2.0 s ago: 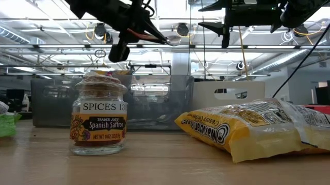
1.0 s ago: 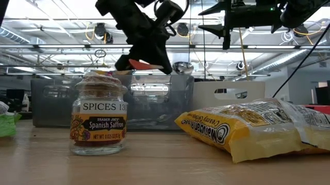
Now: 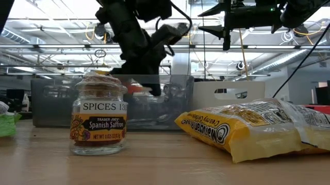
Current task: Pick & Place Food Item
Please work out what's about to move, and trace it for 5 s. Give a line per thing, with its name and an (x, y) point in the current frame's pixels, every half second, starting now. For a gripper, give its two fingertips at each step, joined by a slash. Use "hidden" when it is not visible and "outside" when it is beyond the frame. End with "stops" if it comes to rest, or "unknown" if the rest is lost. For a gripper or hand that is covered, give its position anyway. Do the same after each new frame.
red-handled metal spoon: (152, 90) (154, 97) (152, 121) stops
robot's left gripper: (155, 94)/(156, 93) (156, 98)/(157, 98) (156, 100)/(162, 96) (165, 50)/(170, 44) outside outside outside stops
robot's right gripper: (198, 17)/(198, 28) (198, 18)/(198, 28) (198, 18)/(198, 29) (197, 23)/(198, 34) (197, 34)/(199, 44) (198, 37)/(201, 47) (199, 41)/(203, 50) (200, 40)/(203, 49) (199, 39)/(203, 48) (199, 39)/(202, 48) (198, 35)/(202, 44)

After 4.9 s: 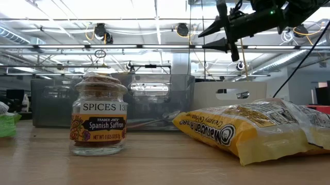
robot's left gripper: outside outside outside outside (127, 11)/(130, 3) (131, 15)/(137, 0) (131, 16)/(136, 2) (131, 16)/(136, 2) (131, 16)/(136, 2) (128, 22)/(134, 9) (126, 26)/(131, 14)
robot's right gripper: (199, 37)/(202, 46) (196, 25)/(198, 34) (178, 34)/(182, 42) (173, 81)/(179, 87) (176, 90)/(182, 96) (177, 102)/(183, 108) (173, 107)/(179, 112) (175, 111)/(178, 113) (171, 114)/(174, 116) (173, 112)/(173, 112) (180, 84)/(180, 84)

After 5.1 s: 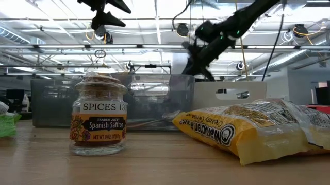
purple spoon with blue handle: hidden (154, 15) (153, 14) (152, 11) (151, 9) (150, 10) (146, 16) (146, 25) (145, 33) (144, 41) (150, 58)
robot's left gripper: (126, 25)/(131, 12) (146, 27)/(147, 11) (159, 22)/(158, 3) (156, 27)/(158, 8) (156, 21)/(159, 10) (152, 13)/(152, 12) (152, 20)/(152, 20) (161, 47)/(162, 47) (157, 30)/(157, 29) (155, 42)/(155, 41) (160, 61)/(160, 60)
robot's right gripper: (182, 76)/(182, 76) (184, 29)/(184, 29) (182, 21)/(182, 21) (181, 16)/(181, 16) (182, 13)/(182, 13) (182, 13)/(182, 13) (181, 10)/(182, 16) (191, 14)/(195, 27) (214, 18)/(218, 28) (210, 43)/(213, 55) (210, 44)/(213, 55)

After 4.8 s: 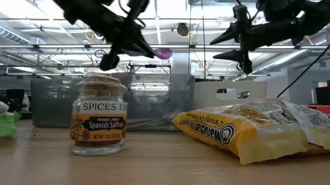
purple spoon with blue handle: (146, 53) (157, 65) (155, 83) (153, 97) (150, 110) (147, 120) stops
robot's left gripper: (156, 54)/(156, 54) (165, 70)/(165, 70) (155, 85)/(156, 85) (154, 99)/(155, 99) (153, 101)/(158, 98) (160, 81)/(173, 67) (166, 4)/outside outside outside outside (100, 2)/outside

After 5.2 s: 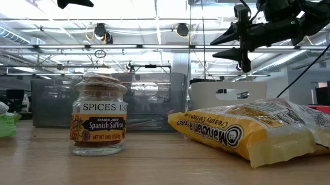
robot's left gripper: (95, 7)/outside (92, 10)/(93, 1) (82, 14)/(83, 3) (82, 10)/outside (89, 19)/(90, 6) (86, 14)/outside (77, 1)/outside outside (48, 25)/outside (57, 64)/(34, 43) (43, 87)/(12, 68)
robot's right gripper: (211, 45)/(213, 55) (211, 45)/(213, 55) (211, 45)/(213, 55) (211, 46)/(213, 55) (209, 42)/(211, 51) (207, 32)/(208, 43) outside/(194, 3) outside outside outside outside

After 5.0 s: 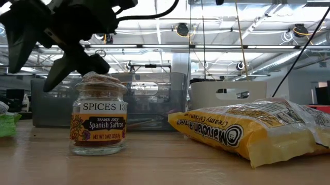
robot's left gripper: (43, 87)/(12, 68) (45, 104)/(11, 89) (46, 103)/(13, 94) (45, 98)/(12, 89) (14, 56)/outside (9, 80)/outside outside outside outside outside outside
robot's right gripper: outside outside outside outside outside/(193, 5) outside/(194, 0) outside outside outside stops

